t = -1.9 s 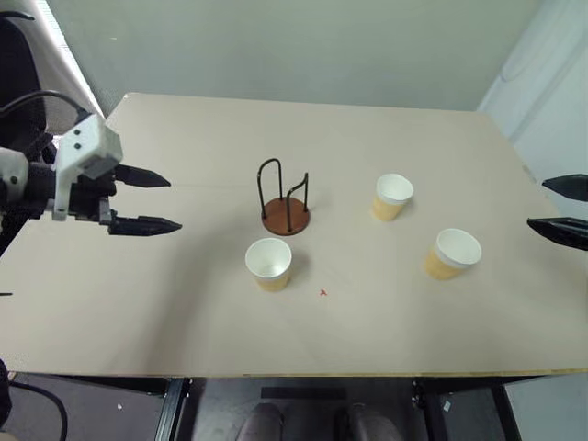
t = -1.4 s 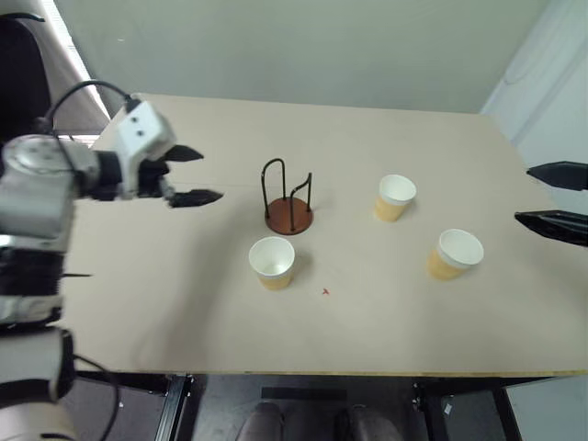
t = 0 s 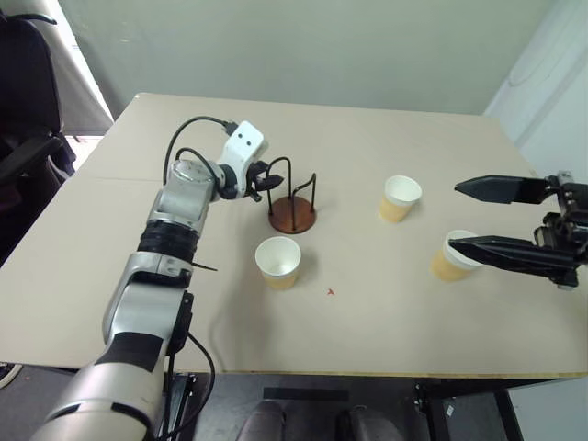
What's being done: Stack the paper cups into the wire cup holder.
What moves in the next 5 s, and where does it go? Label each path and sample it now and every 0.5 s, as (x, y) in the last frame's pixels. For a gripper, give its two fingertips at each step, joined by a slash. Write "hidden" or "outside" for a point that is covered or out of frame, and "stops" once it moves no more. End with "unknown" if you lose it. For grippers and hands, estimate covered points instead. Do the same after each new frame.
black wire cup holder with wooden base: (292, 198) (304, 190) (345, 232) (341, 252) (336, 272) (334, 284) (334, 284) (330, 285) (329, 285) stops
tan and white paper cup: (458, 255) (462, 255) (462, 255) (462, 255) (462, 255) (462, 255) (462, 255) (459, 254) (458, 254) (423, 193) (360, 223)
left gripper: (275, 172)/(284, 179) (292, 163)/(295, 165) (339, 197)/(342, 200) (336, 212)/(343, 226) (333, 228)/(345, 251) (330, 234)/(344, 266) (291, 201)/(302, 239) (265, 201)/(270, 246) (249, 203)/(256, 248) (240, 199)/(247, 243) (238, 203)/(245, 247)
right gripper: (454, 188)/(447, 242) (455, 192)/(447, 243) (454, 198)/(445, 247) (448, 214)/(440, 264) (441, 230)/(435, 281) (436, 241)/(431, 294) (470, 237)/(454, 277) (468, 239)/(451, 273) (458, 249)/(448, 263) (442, 190)/(428, 205) (374, 222)/(365, 237)

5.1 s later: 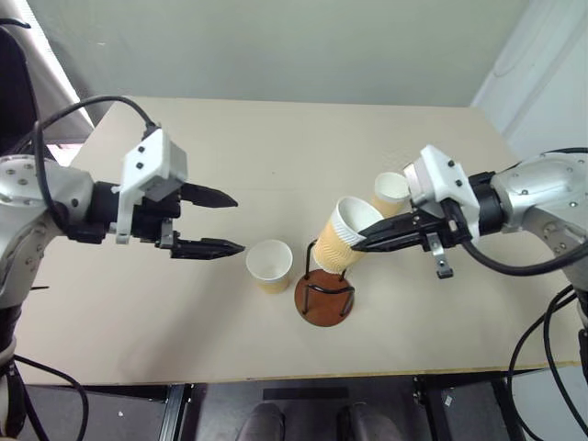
tan and white paper cup: (346, 234) (333, 269) (323, 280) stops
tan and white paper cup: (390, 196) (390, 196) (390, 196) (390, 196) (391, 195) (386, 166) (331, 219) (334, 242) (338, 252) (325, 276) (325, 276)
left gripper: (238, 204)/(245, 248) (236, 206)/(243, 249) (236, 205)/(243, 249) (238, 211)/(246, 255) (237, 211)/(246, 255) (235, 210)/(245, 254) (237, 211)/(245, 254) (237, 216)/(245, 259) (237, 217)/(245, 259) (237, 231)/(238, 277) (273, 275)/(262, 322)
right gripper: (357, 233)/(350, 248) (345, 253)/(349, 273) (402, 152)/(392, 195) (387, 176)/(381, 213) (389, 197)/(385, 215) (394, 166)/(387, 179) (353, 221)/(347, 239) (347, 244)/(344, 259) (348, 255)/(346, 268) (345, 208)/(367, 267) (399, 177)/(426, 243)

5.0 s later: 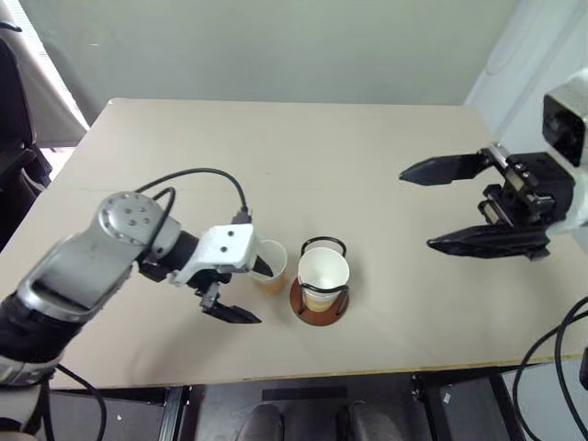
tan and white paper cup: (266, 266) (271, 270) (271, 268) (272, 266) (272, 264) (272, 265) (272, 266) (278, 245) (297, 246) (316, 248) (328, 253)
left gripper: (273, 275)/(262, 322) (280, 289)/(277, 301) (279, 265)/(271, 289) (278, 242)/(266, 276) (279, 231)/(258, 283) (276, 248)/(263, 283) (273, 265)/(267, 283) (276, 253)/(275, 259) (291, 254)/(290, 261) (306, 255)/(305, 263) (317, 257)/(316, 266)
right gripper: (399, 177)/(426, 243) (399, 198)/(420, 266) (401, 195)/(421, 262) (403, 191)/(421, 258) (405, 188)/(422, 255) (403, 188)/(418, 255) (402, 188)/(415, 255) (403, 188)/(415, 254) (409, 193)/(421, 259) (414, 198)/(426, 265) (417, 203)/(430, 271)

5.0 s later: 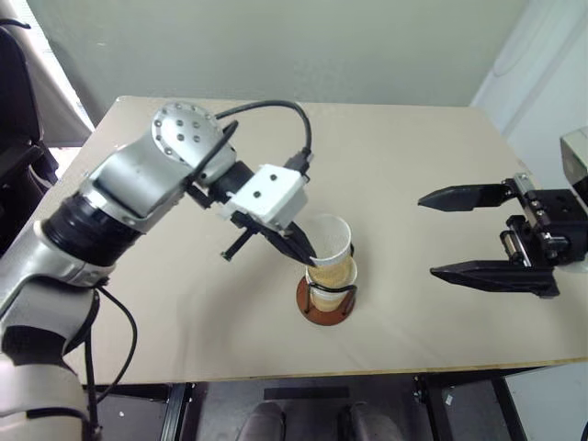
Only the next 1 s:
tan and white paper cup: (328, 253) (333, 270) (333, 270)
left gripper: (317, 257)/(316, 266) (341, 234)/(305, 286) (205, 207)/(206, 246)
right gripper: (417, 203)/(430, 271) (418, 207)/(429, 273) (495, 229)/(497, 271)

